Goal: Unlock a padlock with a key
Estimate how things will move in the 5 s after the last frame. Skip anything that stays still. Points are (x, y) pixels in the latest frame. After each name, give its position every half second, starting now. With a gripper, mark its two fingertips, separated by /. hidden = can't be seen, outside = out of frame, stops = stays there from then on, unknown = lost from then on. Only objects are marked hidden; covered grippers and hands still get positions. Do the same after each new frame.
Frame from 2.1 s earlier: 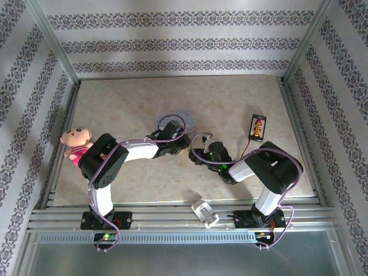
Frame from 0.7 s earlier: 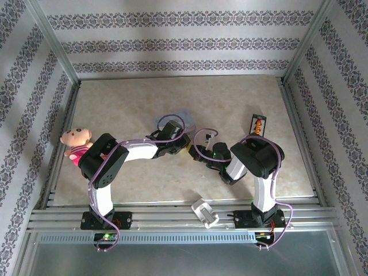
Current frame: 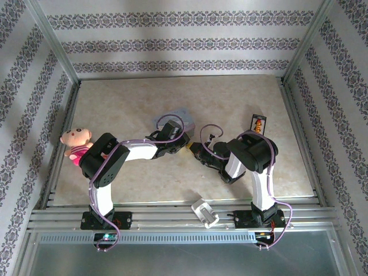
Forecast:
robot's left gripper: (185, 143)/(188, 140) (184, 141)/(187, 138) (185, 139)/(188, 136) (185, 140)/(191, 135) (187, 145)/(198, 133) (174, 145)/(187, 134) (162, 137)/(178, 128) (157, 133)/(172, 124) (148, 127)/(166, 119) (143, 124)/(162, 119) (139, 119)/(160, 115)
robot's right gripper: (190, 145)/(190, 145) (189, 143)/(189, 143) (190, 142)/(190, 142) (190, 141)/(190, 142) (190, 142)/(190, 142) (190, 142)/(190, 143) (189, 144)/(189, 145) (191, 145)/(191, 149) (195, 147)/(198, 153) (208, 129)/(221, 135) (207, 130)/(229, 130)

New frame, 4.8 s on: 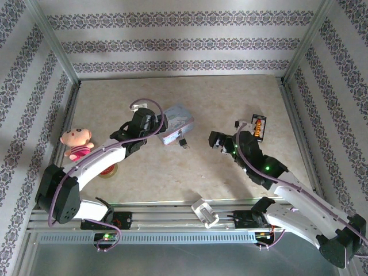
small silver key: (186, 147) (186, 147) (186, 147) (186, 147) (186, 147) (183, 148) (179, 148) (174, 147) stops
robot's right gripper: (214, 133)/(235, 136) (199, 131)/(221, 127) (201, 125)/(219, 125) (194, 134)/(204, 133) (187, 136)/(192, 136) (183, 137)/(187, 137) (182, 137)/(186, 137) (179, 137)/(184, 138) (177, 137)/(179, 138) (181, 137)/(182, 137) (182, 137)/(182, 137)

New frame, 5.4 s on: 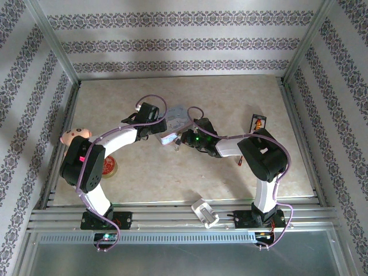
light blue tin box: (174, 125) (174, 125) (174, 125) (174, 125) (174, 125) (174, 125) (174, 125) (173, 124) (173, 124) (171, 120) (168, 117)
small black padlock: (179, 141) (179, 140) (180, 139) (180, 138) (181, 138) (184, 138) (194, 141) (201, 144) (191, 147) (194, 151) (197, 154)
small silver key: (177, 148) (177, 147) (177, 145) (177, 144) (178, 143) (181, 144) (191, 148) (199, 152) (190, 155) (193, 158) (195, 162)
robot's left gripper: (142, 128)/(161, 124) (142, 128)/(161, 124) (141, 128)/(160, 125) (141, 128)/(160, 125) (141, 128)/(160, 125) (140, 127)/(159, 123) (138, 128)/(157, 124) (161, 150)/(176, 147) (169, 149)/(182, 146) (160, 136)/(172, 131) (155, 131)/(168, 125)
robot's right gripper: (182, 137)/(183, 137) (183, 135)/(183, 135) (183, 135)/(184, 135) (184, 133)/(184, 133) (184, 133)/(184, 133) (187, 133)/(187, 133) (196, 135)/(196, 135) (202, 140)/(202, 140) (192, 143)/(192, 143) (188, 146)/(189, 146) (197, 149)/(198, 149)

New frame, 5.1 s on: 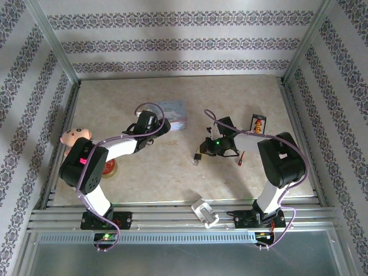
small silver key: (196, 163) (200, 162) (204, 160) stops
robot's left gripper: (154, 130)/(167, 124) (148, 126)/(163, 119) (114, 124)/(134, 116) (96, 139)/(118, 132) (95, 137)/(116, 133) (101, 133)/(122, 131) (111, 128)/(130, 129) stops
robot's right gripper: (200, 152)/(201, 152) (205, 150)/(207, 151) (211, 136)/(220, 137) (233, 135)/(248, 137) (248, 137)/(269, 141) (251, 130)/(273, 133) (249, 130)/(271, 133) (242, 132)/(263, 133) (249, 128)/(269, 132) (238, 122)/(257, 122) (241, 122)/(261, 123)

